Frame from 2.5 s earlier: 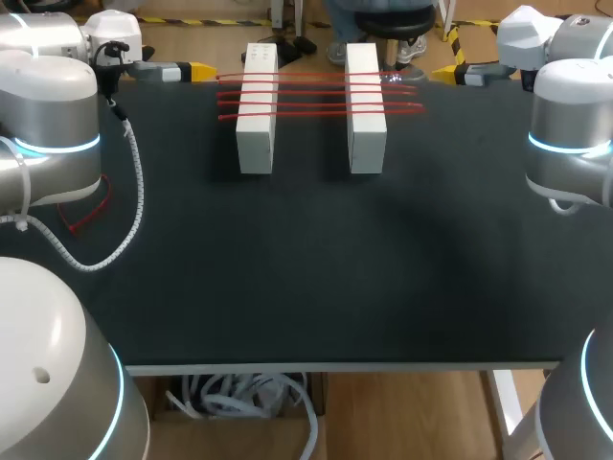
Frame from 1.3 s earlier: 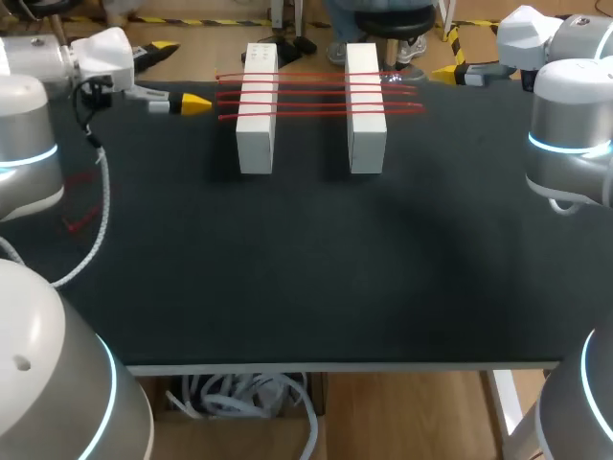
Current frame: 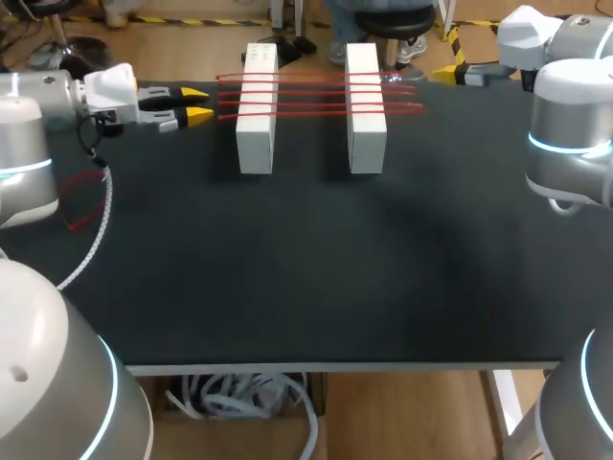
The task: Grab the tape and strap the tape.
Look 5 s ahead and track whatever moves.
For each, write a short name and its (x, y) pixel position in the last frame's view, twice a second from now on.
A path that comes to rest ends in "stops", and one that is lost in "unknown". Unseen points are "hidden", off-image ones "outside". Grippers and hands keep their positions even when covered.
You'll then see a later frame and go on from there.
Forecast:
red cable tie: (321, 113) (321, 113) (321, 113) (321, 113) (321, 113) (321, 113) (321, 113) (321, 113) (321, 111) (318, 114) (310, 120)
robot's left gripper: (203, 104) (209, 108) (213, 113) (214, 114) (215, 116) (214, 115) (215, 117) (217, 116) (217, 116) (213, 113) (203, 100)

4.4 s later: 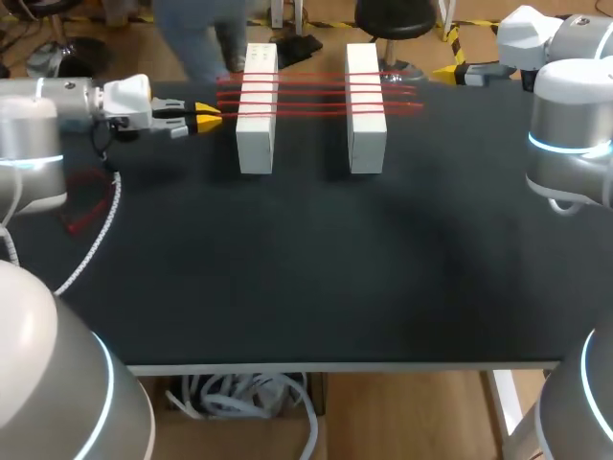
red cable tie: (319, 113) (314, 116) (291, 135) (301, 117) (309, 97) (317, 81) (328, 69) stops
robot's left gripper: (214, 115) (205, 102) (199, 90) (205, 68) (204, 66) (210, 67) (214, 63) stops

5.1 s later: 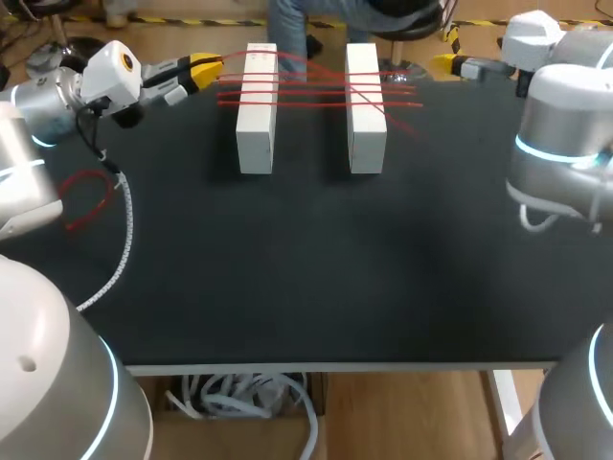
robot's right gripper: (467, 50) (445, 78) (417, 92) (389, 95) (374, 96) (375, 98) (376, 98) (364, 101) (356, 91) (370, 73) (390, 62)

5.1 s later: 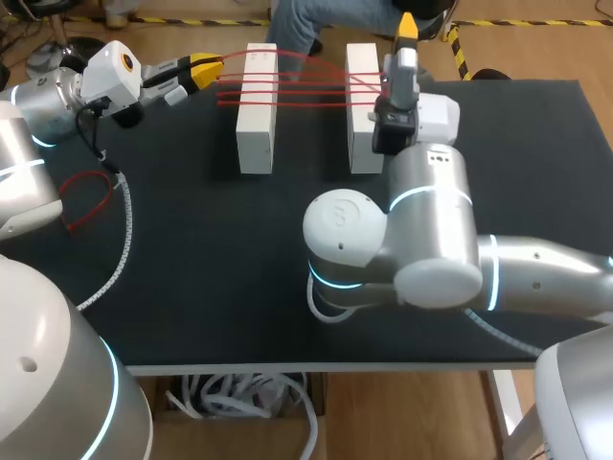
red cable tie: (330, 64) (331, 64) (331, 64) (333, 63) (333, 63) (333, 63) (334, 62) (337, 58) (339, 54) stops
robot's right gripper: (393, 61) (396, 59) (402, 61) (416, 62) (426, 62) (420, 63) (419, 60) (419, 60) (417, 61) (417, 65) (417, 66)

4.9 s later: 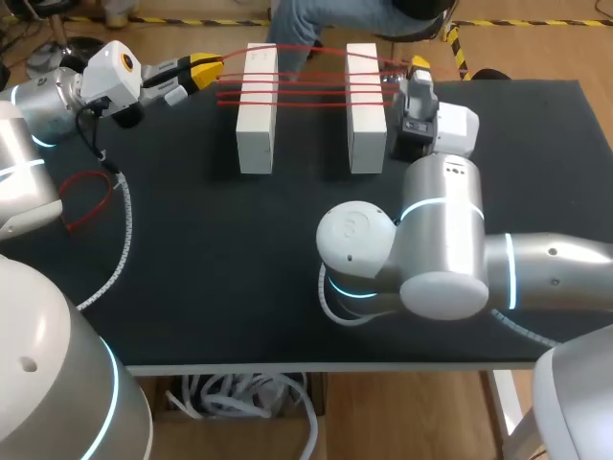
robot's left gripper: (214, 62) (214, 62) (214, 62) (214, 62) (213, 59) (209, 44) (214, 40) (219, 32) stops
robot's right gripper: (417, 66) (414, 67) (413, 66) (413, 66) (407, 68) stops

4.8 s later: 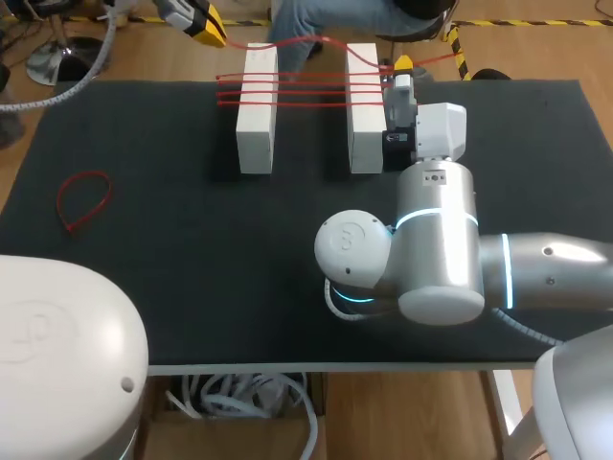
red cable tie: (343, 46) (340, 50) (338, 54) (335, 58) (339, 56) (341, 56) (342, 59) (338, 60) (328, 58) (313, 53) (299, 45)
robot's right gripper: (404, 66) (405, 65) (420, 27) outside outside outside outside (387, 5) (361, 8) outside outside

